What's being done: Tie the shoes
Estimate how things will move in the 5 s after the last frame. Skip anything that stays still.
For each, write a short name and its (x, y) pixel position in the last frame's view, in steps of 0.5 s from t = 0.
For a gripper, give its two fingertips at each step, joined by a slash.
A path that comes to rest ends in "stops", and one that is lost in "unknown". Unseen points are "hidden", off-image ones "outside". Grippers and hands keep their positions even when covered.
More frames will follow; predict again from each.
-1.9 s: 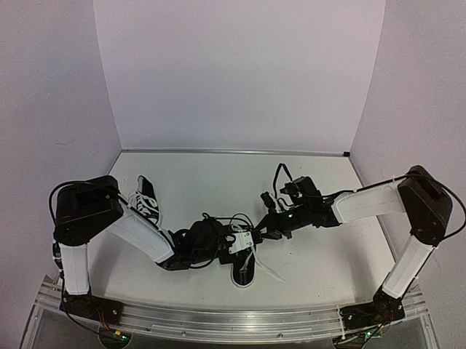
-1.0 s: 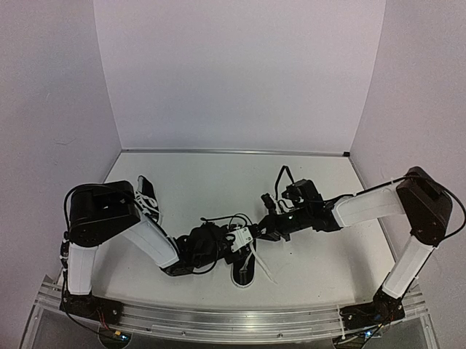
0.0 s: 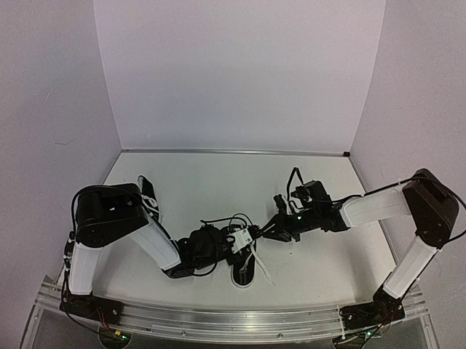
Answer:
left gripper: (250, 241)/(250, 244) (250, 241)/(250, 244) (250, 241)/(250, 244) (250, 241)/(250, 244) (250, 241)/(250, 244) (250, 241)/(250, 244) (250, 241)/(250, 244) (249, 241)/(249, 244) (247, 242)/(247, 244) (246, 244)/(246, 247) (238, 239)/(240, 245)

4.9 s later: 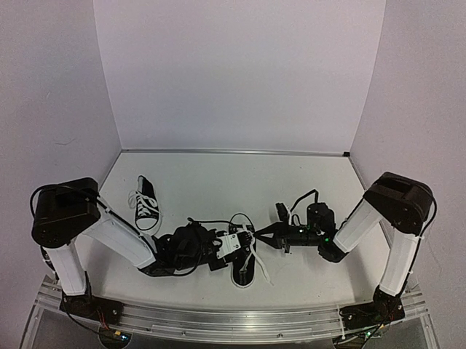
white shoelace: (248, 252) (246, 249) (247, 250) (248, 252) (248, 252) (246, 250) (244, 246) stops
left gripper: (240, 243)/(242, 249) (230, 225)/(232, 230) (231, 225)/(230, 231) (233, 226)/(231, 233) (236, 232)/(234, 236) (234, 233)/(233, 236) (229, 231)/(228, 233) (222, 229)/(221, 232) (219, 228)/(218, 231) stops
right gripper: (253, 233)/(254, 236) (255, 236)/(255, 239) (254, 238)/(255, 244) (254, 240)/(255, 247) (254, 240)/(255, 247) (255, 240)/(256, 245) (259, 238)/(260, 240) (267, 241)/(268, 244) (274, 244)/(275, 247) (278, 246)/(279, 249) (270, 239)/(270, 242)

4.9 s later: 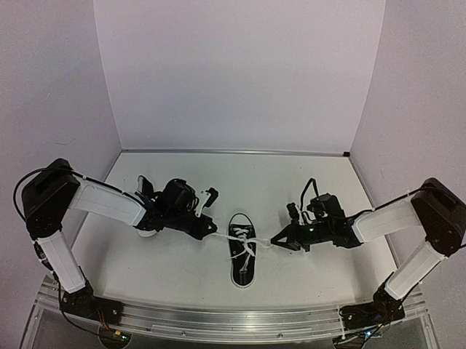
left gripper: (217, 228)/(216, 231) (214, 217)/(213, 221) (231, 240)/(230, 248) (236, 250)/(233, 257) (235, 252)/(233, 257) (232, 254)/(231, 256) (227, 258)/(226, 261) (223, 263)/(221, 266) (218, 269)/(217, 272) (214, 276)/(213, 279) (216, 264)/(214, 268)
right gripper: (271, 240)/(272, 243) (266, 237)/(266, 241) (270, 236)/(270, 239) (254, 245)/(255, 250) (250, 250)/(252, 254) (249, 253)/(251, 256) (253, 258)/(254, 261) (257, 263)/(258, 266) (261, 271)/(262, 274) (264, 280)/(265, 283) (256, 259)/(257, 263)

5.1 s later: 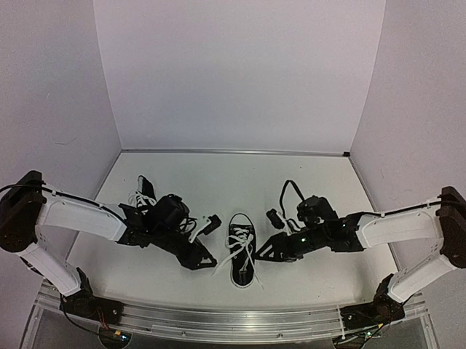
left gripper: (216, 261)/(215, 266) (219, 245)/(217, 250) (221, 245)/(220, 250) (223, 245)/(222, 249) (229, 243)/(227, 247) (232, 247)/(231, 252) (232, 246)/(231, 249) (228, 243)/(227, 247) (223, 240)/(222, 243) stops
right gripper: (255, 254)/(256, 259) (256, 231)/(257, 235) (250, 234)/(251, 238) (247, 235)/(248, 239) (248, 236)/(250, 239) (248, 236)/(250, 239) (249, 236)/(250, 239) (250, 236)/(252, 239) (259, 238)/(260, 241) (265, 238)/(266, 241) (267, 238)/(268, 241)

